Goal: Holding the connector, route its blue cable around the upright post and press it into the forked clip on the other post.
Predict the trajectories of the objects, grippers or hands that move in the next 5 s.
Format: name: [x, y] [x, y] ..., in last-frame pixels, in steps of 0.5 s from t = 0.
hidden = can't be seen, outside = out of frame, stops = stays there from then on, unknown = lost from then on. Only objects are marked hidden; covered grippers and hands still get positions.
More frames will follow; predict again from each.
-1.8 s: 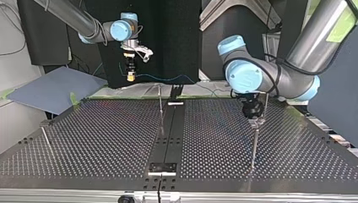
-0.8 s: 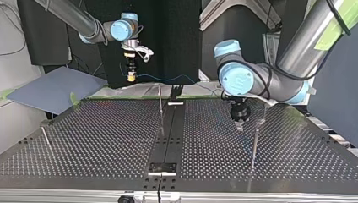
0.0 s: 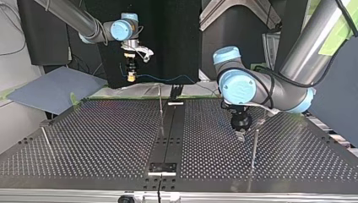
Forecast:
robot's left gripper: [245, 134] [239, 130] [246, 129] [246, 128] [241, 125] [237, 119] [235, 112] [231, 110] [227, 107] [226, 107] [230, 107]

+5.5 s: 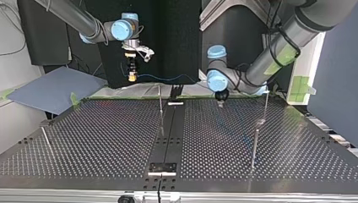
robot's left gripper: [223, 102] [219, 96] [213, 91] [210, 92] [207, 93] [210, 94] [206, 92] [206, 90] [210, 87] [208, 88] [206, 88]

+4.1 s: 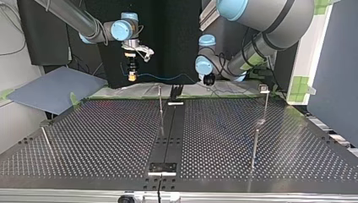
robot's left gripper: [210, 87] [208, 88] [205, 88] [202, 87] [197, 84] [189, 81] [183, 80] [174, 84] [177, 84] [181, 86] [183, 85]
robot's right gripper: [133, 76] [133, 76] [133, 76] [131, 76] [130, 77] [127, 78] [125, 78] [126, 77] [125, 78] [128, 76] [133, 75]

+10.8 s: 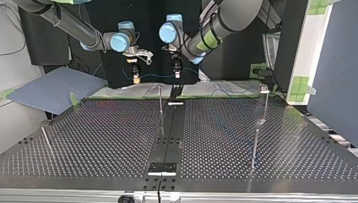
blue cable with connector: [205, 79] [204, 79] [203, 81] [203, 83] [202, 85] [203, 84] [203, 83] [203, 84] [202, 87] [201, 89] [201, 91]
robot's left gripper: [177, 76] [175, 75] [173, 78] [175, 80] [177, 83] [180, 82] [180, 81] [180, 82] [180, 86] [182, 88] [183, 88]
robot's right gripper: [137, 79] [134, 80] [129, 83] [126, 85] [124, 85] [123, 83] [123, 83] [121, 79] [119, 80] stops

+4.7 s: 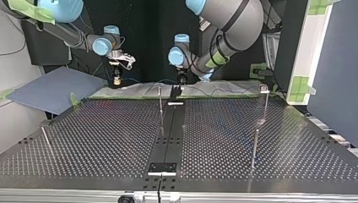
blue cable with connector: [201, 90] [200, 92] [200, 93] [200, 95] [199, 97] [198, 100] [197, 101] stops
robot's left gripper: [183, 88] [183, 89] [181, 92] [182, 93] [181, 97] [181, 101] [181, 104] [182, 105] [178, 100] [172, 93] [167, 86]
robot's right gripper: [118, 80] [117, 82] [117, 84] [114, 84] [111, 85] [107, 90] [102, 96] [99, 99] [100, 98] stops

